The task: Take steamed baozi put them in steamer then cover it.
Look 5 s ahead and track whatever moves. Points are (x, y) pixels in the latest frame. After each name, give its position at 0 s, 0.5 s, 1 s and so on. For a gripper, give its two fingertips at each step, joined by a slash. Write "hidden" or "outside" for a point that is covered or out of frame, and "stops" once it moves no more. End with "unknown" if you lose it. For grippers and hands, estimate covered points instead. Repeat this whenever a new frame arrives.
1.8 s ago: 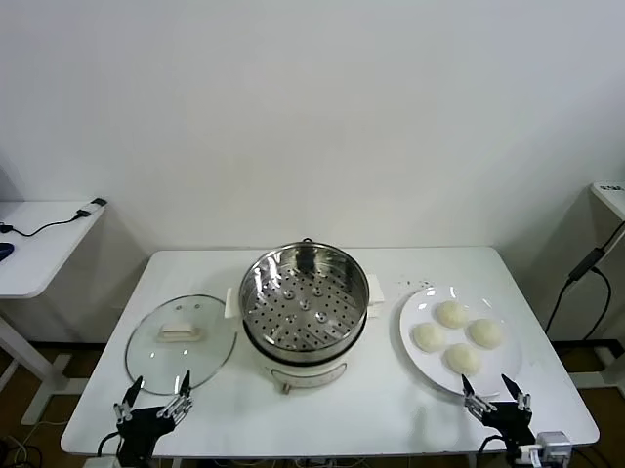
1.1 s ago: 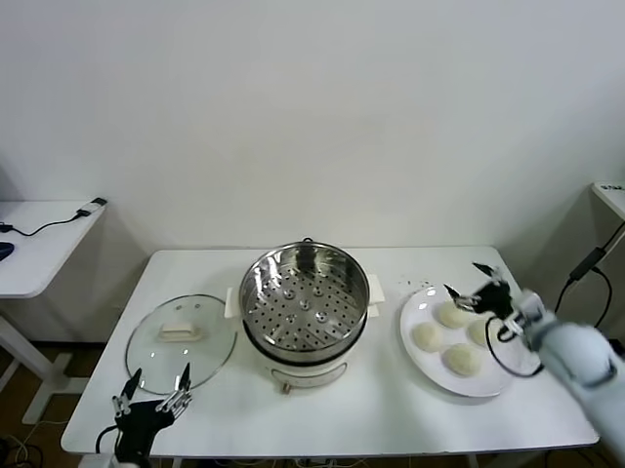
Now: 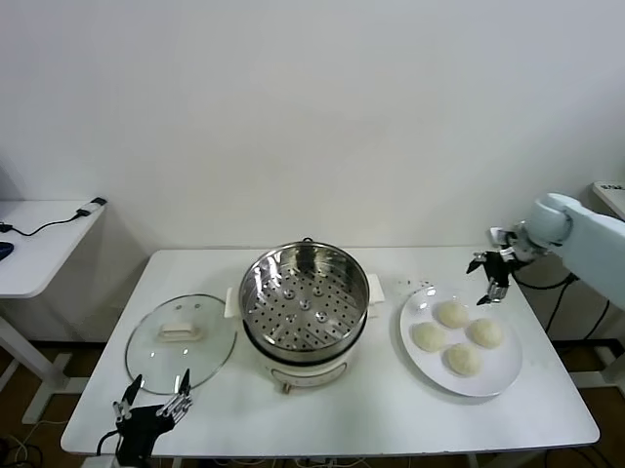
white baozi: (451, 314) (451, 314) (451, 313) (450, 301) (421, 249) (362, 250) (325, 268) (310, 275) (304, 277) stops
robot's right gripper: (466, 279)/(474, 310) (455, 293)/(461, 323) (452, 300)/(456, 327) (452, 297)/(455, 318) (398, 219)/(412, 242) (325, 249)/(353, 260) (311, 268)/(338, 272) (293, 273)/(319, 277) (289, 266)/(324, 274) (375, 222)/(404, 249) (445, 290)/(456, 326)

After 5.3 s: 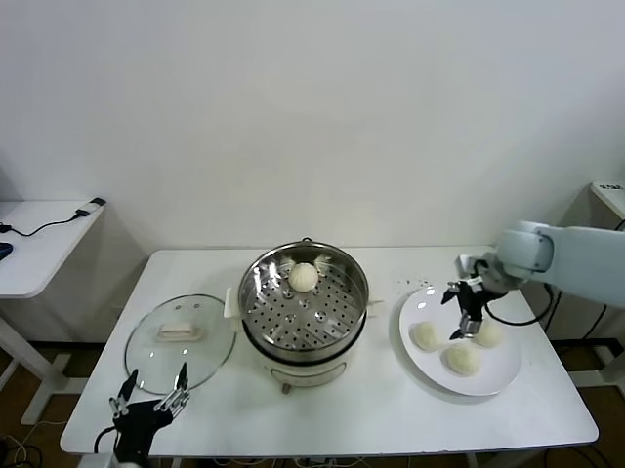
white baozi: (428, 336) (428, 336) (427, 334) (423, 317) (386, 264) (301, 262) (276, 298) (269, 306) stops
robot's left gripper: (137, 371)/(184, 364) (137, 376)/(184, 369) (137, 377)/(185, 370) (135, 376)/(183, 368) (136, 370)/(183, 363) (134, 363)/(182, 356) (133, 363)/(181, 356) (132, 363)/(180, 356) (128, 357)/(177, 351) (127, 360)/(176, 353) (125, 363)/(174, 356)
robot's right gripper: (446, 309)/(452, 344) (435, 316)/(437, 349) (429, 322)/(430, 349) (428, 302)/(431, 328) (372, 239)/(374, 268) (290, 258)/(291, 288) (274, 291)/(274, 321) (282, 276)/(284, 312) (394, 256)/(402, 292) (459, 313)/(467, 350) (469, 336)/(476, 372)

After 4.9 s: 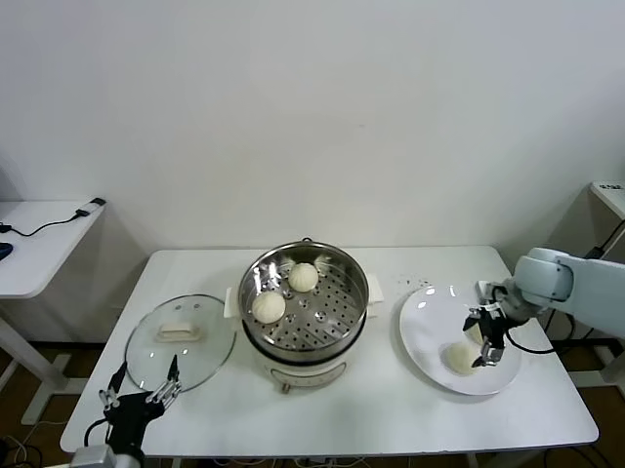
white baozi: (463, 359) (463, 359) (463, 357) (460, 339) (427, 309) (358, 296) (313, 310) (300, 325) (298, 327) stops
robot's right gripper: (469, 334)/(476, 370) (466, 339)/(473, 375) (465, 342)/(471, 373) (462, 332)/(468, 362) (419, 251)/(436, 279) (332, 270)/(365, 286) (291, 309)/(325, 311) (283, 327)/(316, 327) (296, 285)/(336, 292) (428, 243)/(454, 272) (486, 293)/(501, 326)

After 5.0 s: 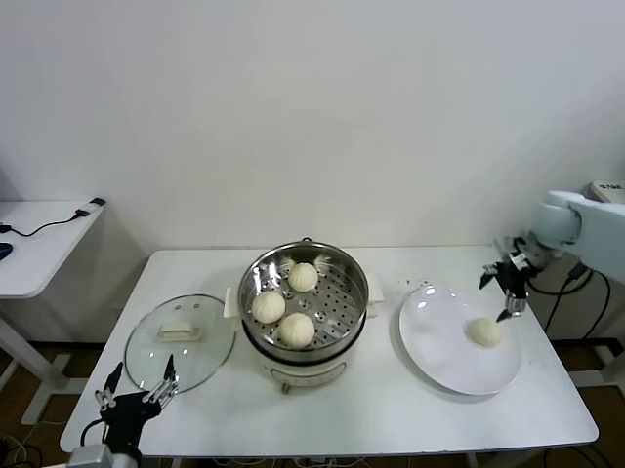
white baozi: (485, 332) (485, 332) (484, 328) (483, 323) (450, 315) (396, 305) (342, 295) (338, 299) stops
robot's left gripper: (121, 363)/(171, 355) (121, 366)/(170, 358) (121, 367)/(170, 359) (120, 366)/(170, 357) (124, 362)/(174, 355) (129, 353)/(178, 346) (128, 352)/(177, 345) (129, 351)/(177, 345) (127, 354)/(176, 347) (124, 344)/(173, 339) (128, 331)/(177, 330)
robot's right gripper: (486, 293)/(501, 326) (493, 313)/(504, 345) (490, 317)/(498, 345) (488, 315)/(495, 339) (461, 272)/(467, 296) (372, 242)/(378, 270) (338, 275)/(343, 302) (345, 286)/(349, 312) (334, 260)/(336, 295) (339, 161)/(320, 193) (440, 174)/(409, 192)

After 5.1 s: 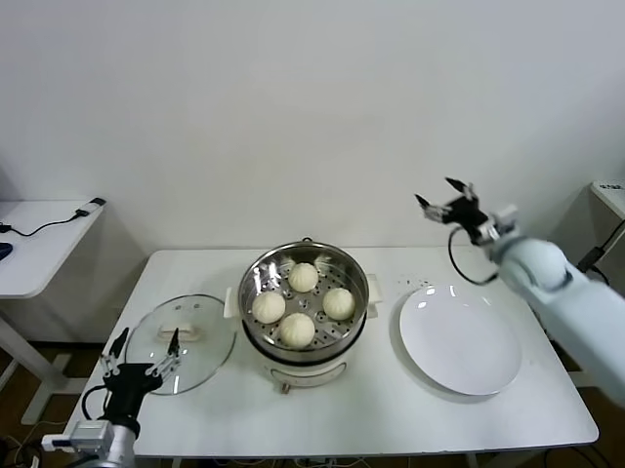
glass lid with white handle: (181, 344) (181, 344) (181, 344) (181, 344) (181, 344) (180, 344) (179, 342) (166, 329) (155, 296) (215, 279) (290, 282)
robot's left gripper: (127, 329)/(176, 329) (118, 325)/(168, 328) (106, 318)/(145, 335) (135, 324)/(153, 345) (162, 315)/(174, 335) (165, 305)/(174, 322) (169, 316)/(172, 322) (162, 312)/(163, 314) (126, 268)/(128, 270) (197, 248)/(199, 250) (277, 248)/(278, 251)
robot's right gripper: (451, 186)/(419, 202) (485, 281)/(449, 288) (496, 353)/(457, 354) (509, 363)/(467, 362) (525, 370)/(480, 366) (531, 379)/(486, 374) (530, 380)/(484, 375) (528, 377)/(483, 373) (533, 373)/(486, 370) stops

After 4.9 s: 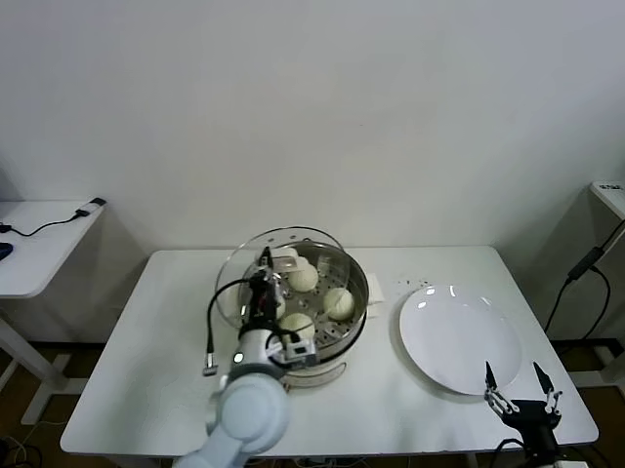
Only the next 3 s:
glass lid with white handle: (282, 280) (320, 290) (312, 294) (305, 297) stops
robot's left gripper: (263, 248)/(264, 250) (305, 255)/(306, 258) (303, 261)/(303, 263) (296, 261)/(296, 264) (293, 266)/(294, 269) (292, 260)/(297, 278) (252, 263)/(273, 289)
robot's right gripper: (532, 368)/(484, 366) (534, 371)/(486, 369) (540, 374)/(490, 371) (539, 379)/(490, 376) (537, 379)/(488, 377) (531, 376)/(482, 374) (519, 368)/(472, 368)

